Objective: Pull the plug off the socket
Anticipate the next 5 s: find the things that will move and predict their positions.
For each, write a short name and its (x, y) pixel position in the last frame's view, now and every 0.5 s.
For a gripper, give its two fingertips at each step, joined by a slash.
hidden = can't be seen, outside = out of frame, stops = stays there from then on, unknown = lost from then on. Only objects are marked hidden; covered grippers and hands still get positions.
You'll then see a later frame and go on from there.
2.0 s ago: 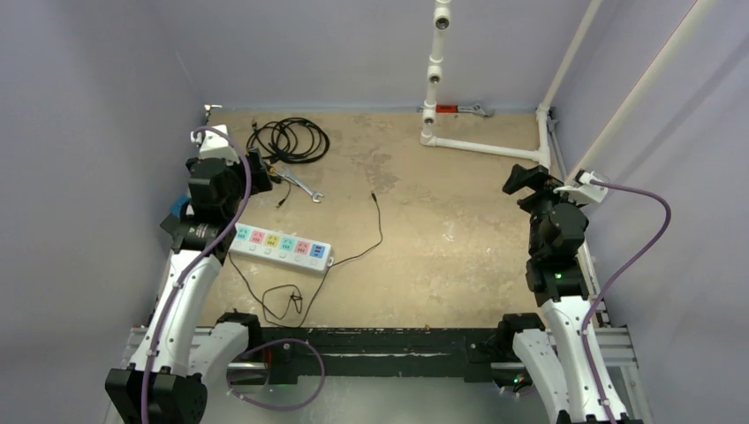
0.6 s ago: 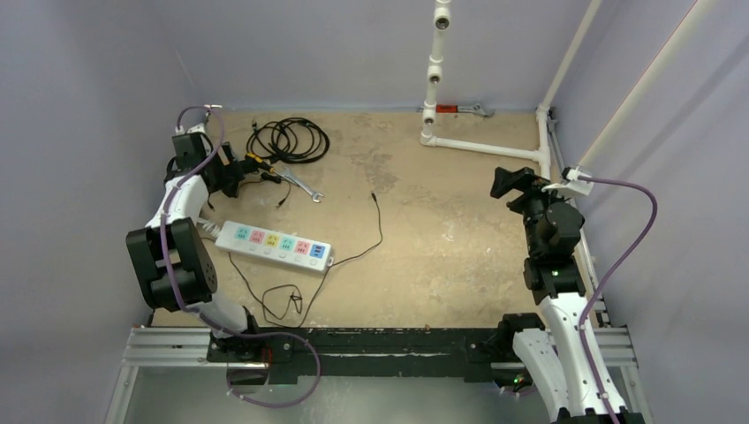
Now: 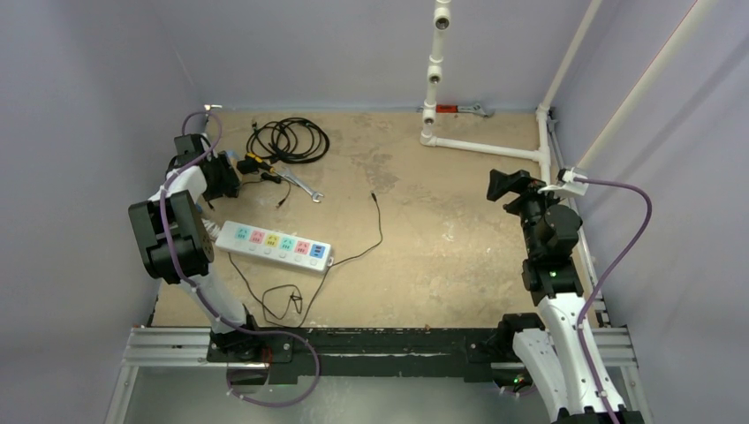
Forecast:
orange cube socket with blue plug: (229, 163) (229, 163) (231, 161) (240, 159) (282, 155) (332, 161) (355, 186) (378, 210) (387, 220) stops
black power adapter with short cord: (247, 166) (247, 166) (249, 163) (258, 163) (301, 162) (351, 171) (371, 198) (391, 225) (399, 237) stops
robot's left gripper: (226, 193)/(240, 186) (229, 188)/(238, 183) (233, 189)/(242, 185) (240, 188)/(246, 185) (279, 169)/(285, 168) (340, 192)/(346, 194) (391, 200)/(396, 205) (374, 233)/(379, 238) (369, 237)/(374, 241) stops
robot's right gripper: (494, 170)/(524, 180) (492, 169)/(522, 179) (490, 170)/(520, 179) (490, 170)/(520, 179) (482, 170)/(512, 176) (474, 174)/(504, 177) (469, 176)/(499, 176) (419, 206)/(443, 193) (401, 223)/(423, 211) (389, 244)/(405, 234) (388, 237)/(398, 231)

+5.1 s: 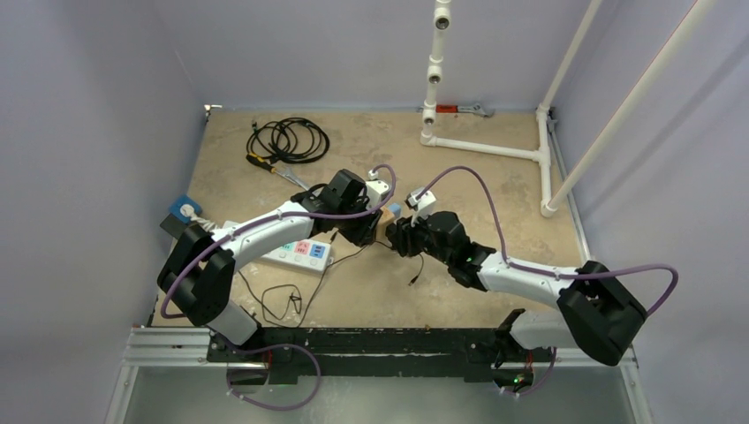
black plug with bundled cord: (363, 235) (364, 235) (370, 234) (374, 234) (373, 239) (369, 248) stops
robot's left gripper: (369, 237)/(373, 241) (367, 234)/(375, 241) (366, 203)/(386, 216) (363, 217)/(382, 232) (367, 221)/(386, 238) (369, 228)/(387, 245) (371, 235)/(388, 249) (373, 238)/(384, 247) stops

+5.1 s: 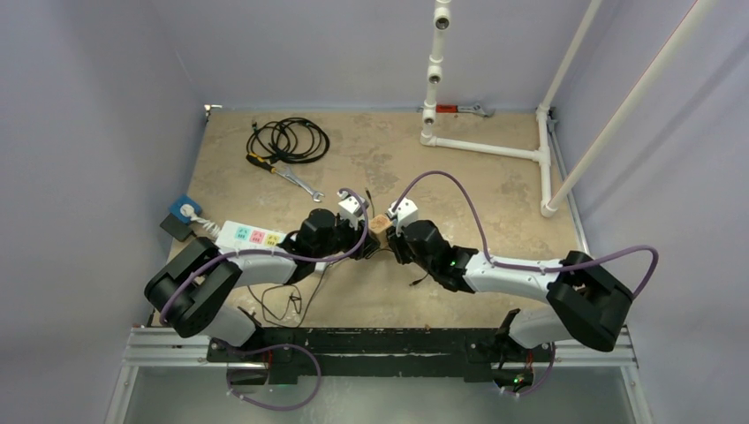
robot's left gripper: (374, 239)/(380, 243) (373, 238)/(378, 241) (372, 236)/(377, 239) (368, 231)/(381, 240) (361, 219)/(379, 233) (367, 228)/(384, 241) (372, 230)/(382, 238) (373, 228)/(384, 237) stops

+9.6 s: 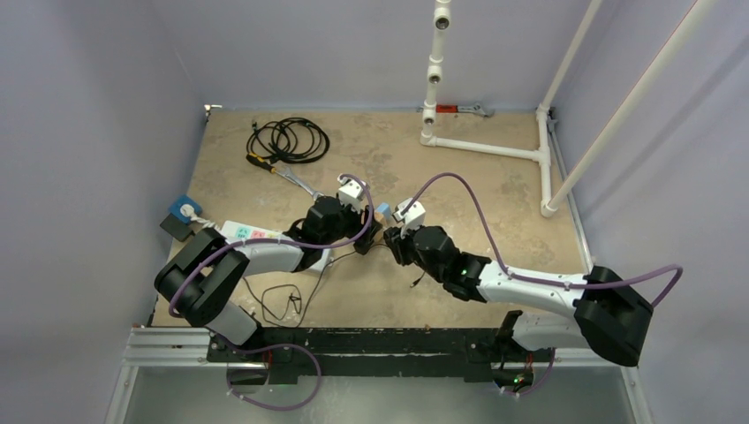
orange cube socket with blue plug: (374, 220) (374, 219) (373, 218) (372, 216) (371, 216) (370, 216) (360, 214) (328, 214) (322, 213) stops
black power adapter with short cord: (392, 237) (390, 237) (388, 238) (388, 239) (389, 239) (389, 238) (401, 227) (445, 182) hidden hidden hidden
black plug with bundled cord: (363, 244) (362, 244) (361, 243) (360, 242) (360, 241) (360, 241) (353, 240) (329, 242) stops
robot's left gripper: (366, 217)/(380, 225) (365, 217)/(379, 224) (364, 216)/(379, 224) (362, 215)/(376, 222) (361, 214)/(376, 221) (360, 214)/(375, 221) (354, 214)/(369, 220) (320, 217)/(337, 219) stops
robot's right gripper: (386, 241)/(393, 236) (385, 239)/(391, 235) (387, 237)/(393, 232) (382, 244)/(386, 239) (383, 243)/(388, 239) (383, 244)/(388, 239) (394, 235)/(400, 231) (435, 180)/(444, 180) (513, 159)/(521, 163) (501, 178)/(509, 181) (492, 187)/(499, 190)

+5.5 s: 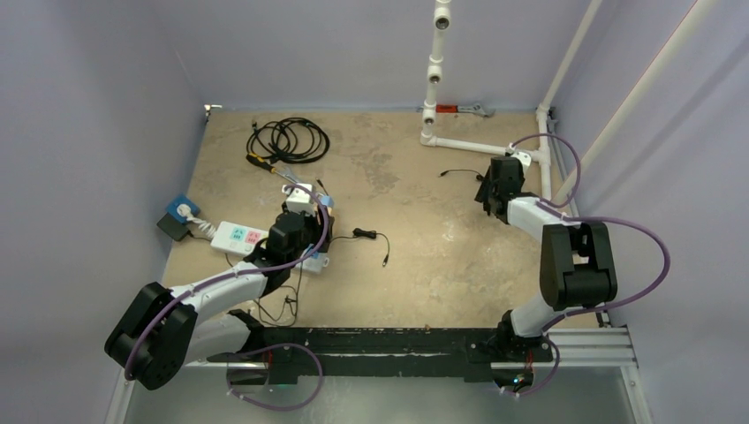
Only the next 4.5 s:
orange cube socket with blue plug: (322, 213) (325, 207) (337, 202) (350, 205) (357, 211) (357, 214) (355, 213) (355, 213) (360, 216) (371, 216)
black plug with bundled cord: (324, 241) (328, 235) (340, 230) (354, 233) (363, 238) (367, 241) (367, 240) (368, 240) (374, 241) (382, 240)
robot's left gripper: (314, 215)/(332, 217) (315, 212)/(332, 214) (324, 203)/(339, 200) (339, 207)/(354, 204) (348, 216)/(363, 214) (350, 220)/(365, 217) (348, 219)/(363, 216) (348, 220)/(363, 217) (352, 227)/(367, 224) (351, 227)/(372, 224)
robot's right gripper: (484, 194)/(499, 201) (479, 186)/(503, 196) (423, 188)/(447, 189) (377, 234)/(394, 232) (365, 246)/(380, 244) (357, 247)/(370, 246) (355, 246)/(368, 244) (356, 244)/(365, 243) (362, 247)/(371, 245) (375, 240)/(385, 238)

